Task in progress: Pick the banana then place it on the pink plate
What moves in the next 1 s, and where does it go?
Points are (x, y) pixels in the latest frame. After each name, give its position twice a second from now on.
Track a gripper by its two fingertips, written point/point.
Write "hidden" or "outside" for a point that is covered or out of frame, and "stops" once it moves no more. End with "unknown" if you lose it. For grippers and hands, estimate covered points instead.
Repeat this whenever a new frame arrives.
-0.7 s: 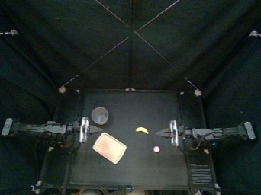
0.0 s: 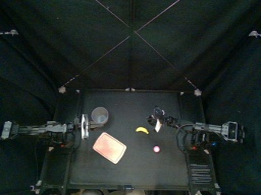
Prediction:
right gripper: (147, 121)/(146, 118) (144, 129)/(148, 120) (143, 134)/(146, 125)

